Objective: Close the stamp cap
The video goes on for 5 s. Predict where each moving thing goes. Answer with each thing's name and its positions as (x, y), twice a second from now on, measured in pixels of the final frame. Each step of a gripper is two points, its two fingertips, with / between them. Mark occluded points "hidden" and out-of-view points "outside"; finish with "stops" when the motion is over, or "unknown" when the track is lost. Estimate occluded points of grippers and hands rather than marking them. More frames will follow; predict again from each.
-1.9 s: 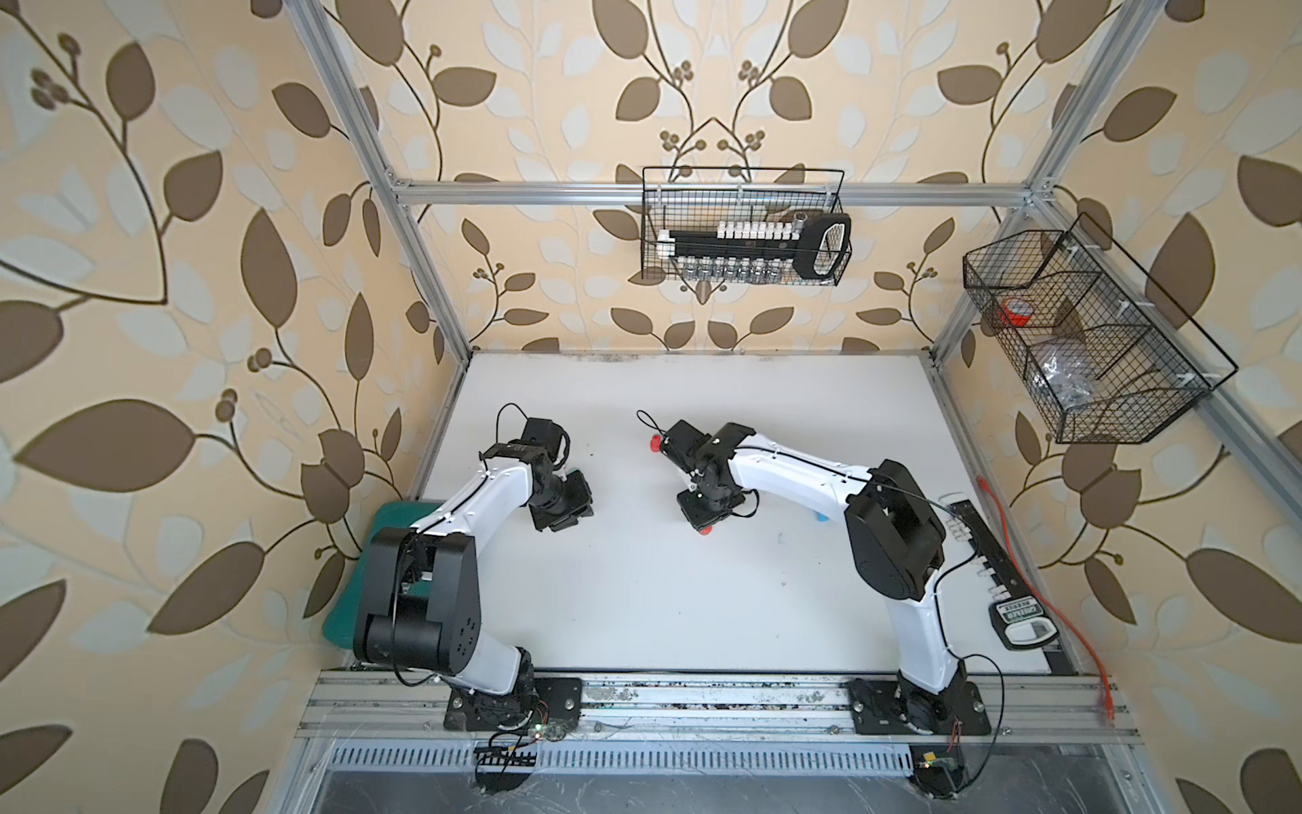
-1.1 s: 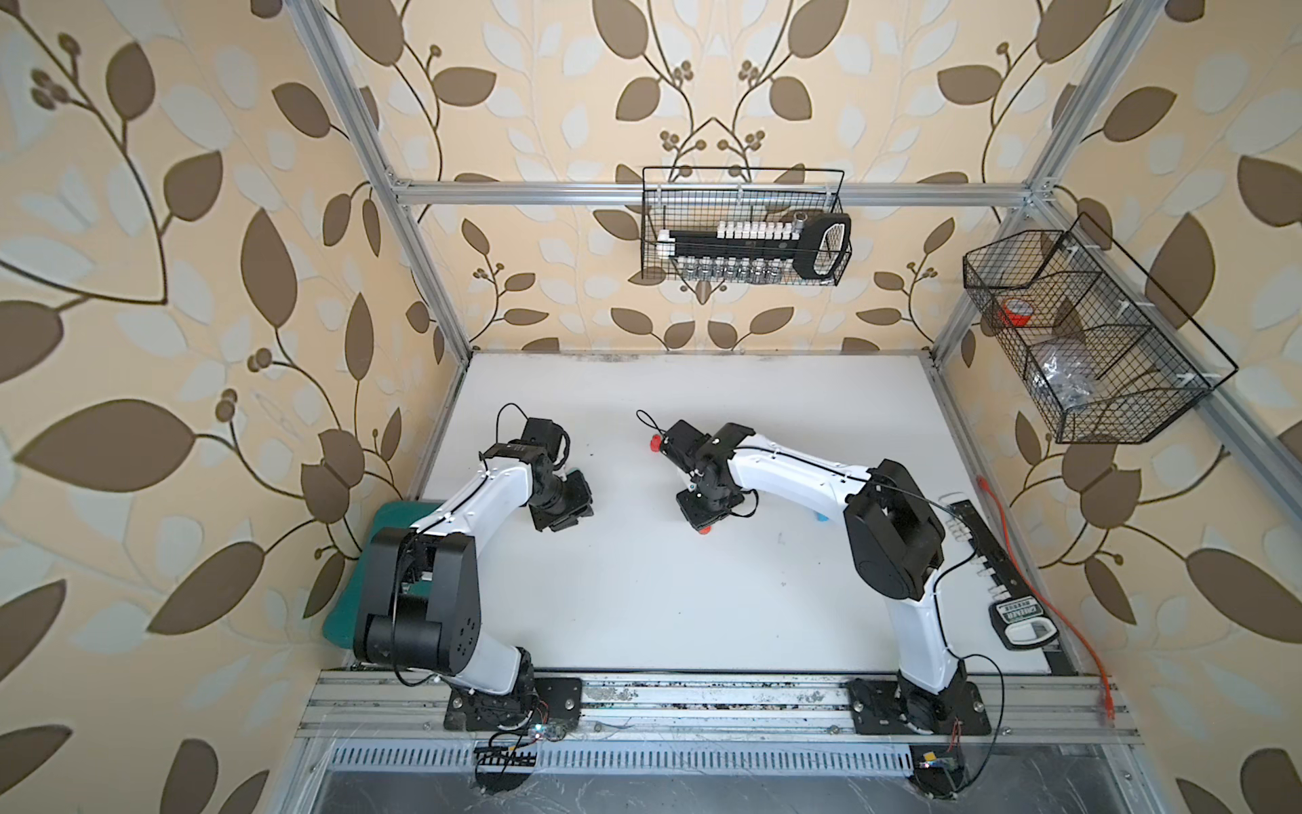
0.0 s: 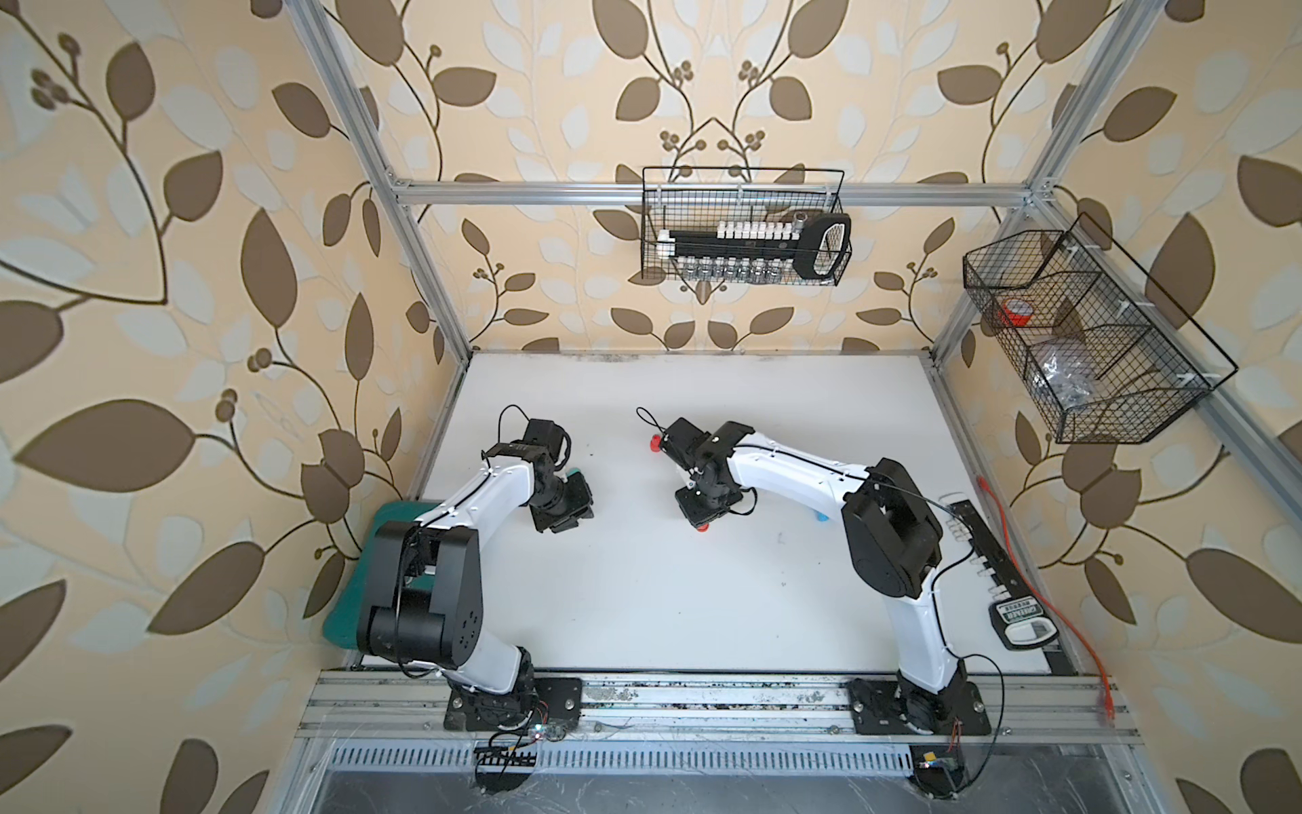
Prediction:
red stamp body: (702, 523) (705, 525) (708, 525) (708, 525) (708, 526) (708, 527) (706, 518) (703, 473) (727, 437) stops
red stamp cap: (702, 527) (705, 527) (708, 529) (708, 529) (708, 530) (708, 531) (706, 522) (703, 477) (727, 442) stops
robot's left gripper: (577, 522)/(591, 515) (577, 522)/(591, 515) (577, 522)/(591, 515) (577, 522)/(591, 515) (577, 523)/(591, 515) (577, 523)/(591, 515) (577, 522)/(590, 515) (578, 512)/(591, 505) (576, 501)/(593, 492) (577, 482)/(594, 473) (549, 483)/(559, 476)
robot's right gripper: (701, 517)/(704, 515) (703, 518)/(707, 516) (705, 519)/(709, 517) (706, 518)/(710, 516) (708, 522)/(711, 520) (707, 523)/(711, 521) (704, 520)/(708, 518) (701, 458)/(705, 457) (724, 445)/(738, 442) (718, 437)/(742, 431) (756, 422)/(779, 416)

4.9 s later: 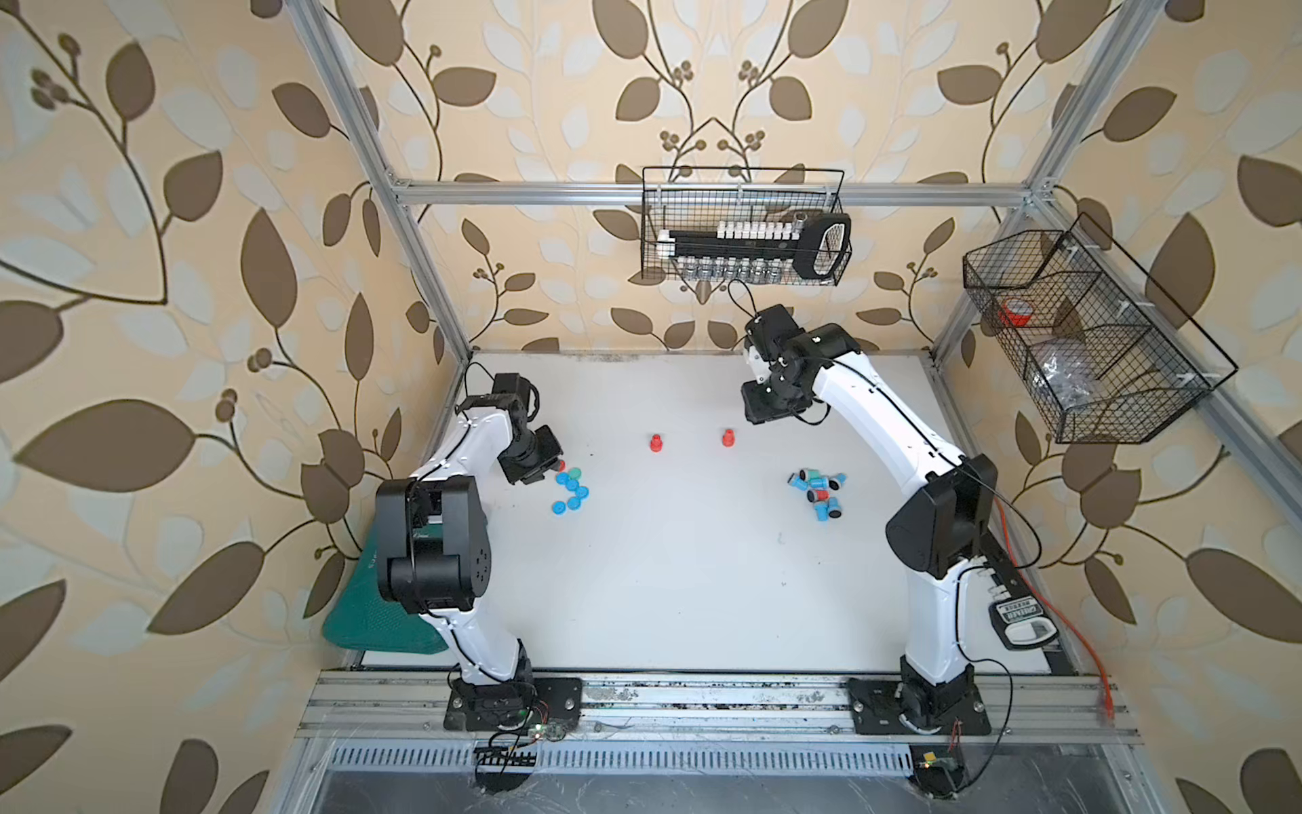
blue stamp cap: (574, 503) (574, 503) (574, 503) (574, 503) (580, 505) (581, 506) (581, 508) (592, 510) (640, 518) (688, 526) (698, 527)
blue stamp cap: (557, 507) (557, 507) (557, 507) (559, 505) hidden hidden hidden (525, 505) hidden hidden hidden
robot's left gripper: (546, 476)/(558, 468) (554, 504)/(564, 499) (557, 513)/(566, 508) (557, 501)/(566, 495) (571, 513)/(580, 508) (569, 516)/(579, 511) (577, 502)/(587, 498) (583, 511)/(593, 507) (617, 518)/(627, 515) (698, 523)/(709, 522) (695, 514)/(706, 513)
robot's right gripper: (750, 417)/(773, 411) (755, 441)/(776, 436) (758, 443)/(780, 438) (759, 448)/(780, 443) (759, 449)/(780, 444) (764, 449)/(785, 444) (764, 451)/(785, 446) (764, 452)/(785, 447) (769, 449)/(791, 444) (797, 470)/(822, 467) (788, 482)/(809, 476)

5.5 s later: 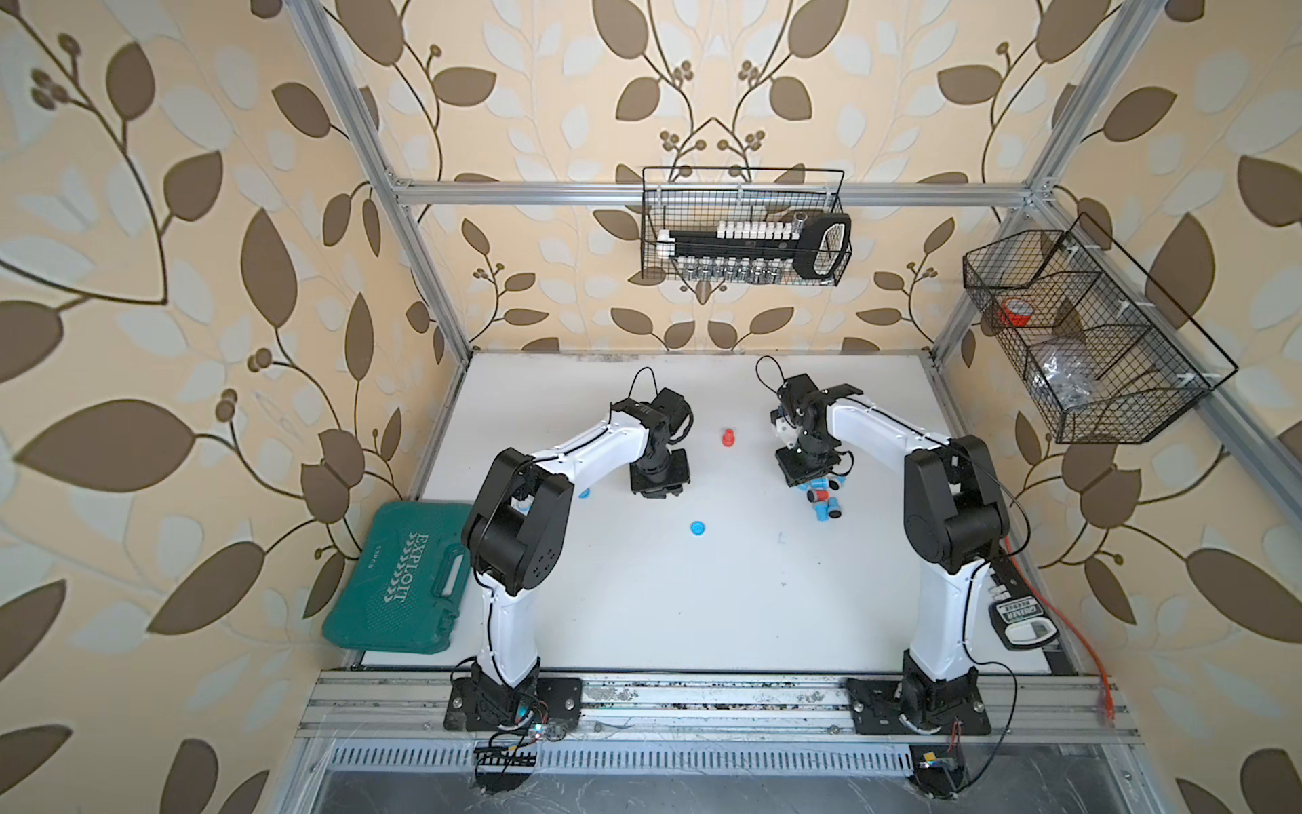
blue stamp body: (820, 511) (820, 511) (820, 513) (820, 517) hidden hidden hidden hidden (822, 568) (829, 572) (836, 576)
robot's left gripper: (667, 495)/(678, 493) (665, 496)/(676, 494) (660, 498)/(671, 495) (645, 489)/(655, 486) (586, 472)/(596, 468) (577, 478)/(587, 474) stops
robot's right gripper: (791, 483)/(806, 477) (796, 484)/(808, 479) (796, 496)/(811, 491) (801, 497)/(805, 495) (763, 474)/(767, 473) (702, 512)/(706, 510) (700, 525)/(705, 524) (702, 534)/(706, 533) (703, 538)/(708, 536) (706, 537)/(711, 536) (696, 535)/(716, 529)

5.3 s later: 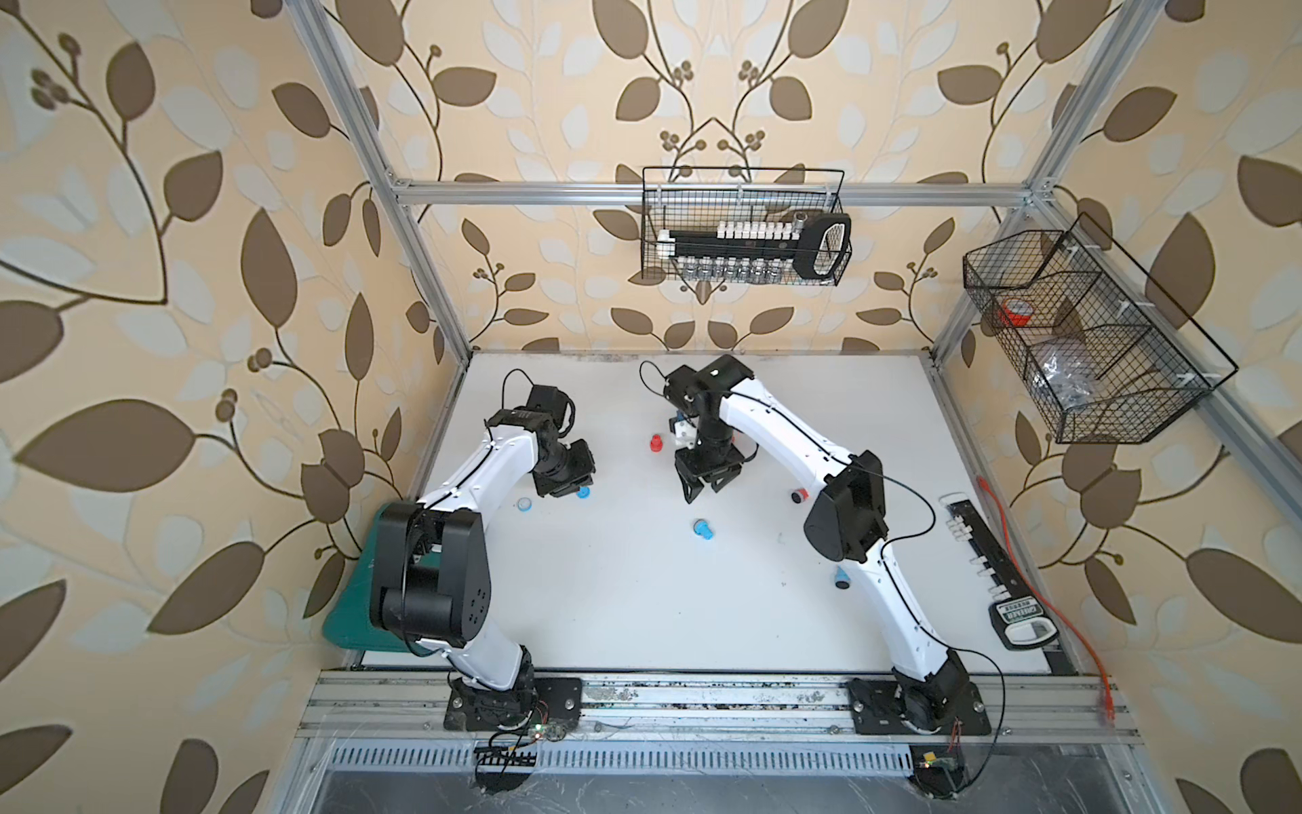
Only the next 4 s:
blue stamp body: (706, 531) (706, 531) (703, 532) (702, 535) (702, 532) (699, 529) (694, 512) stops
blue stamp body: (840, 578) (832, 574) hidden hidden hidden hidden hidden (810, 533) (810, 538)
robot's right gripper: (691, 499)/(714, 491) (744, 478)/(781, 479) (695, 527)/(722, 515) (697, 541)/(716, 531) (703, 537)/(719, 528) (702, 538)/(715, 532) (705, 535)/(710, 532) (690, 484)/(694, 482) (698, 512)/(702, 510)

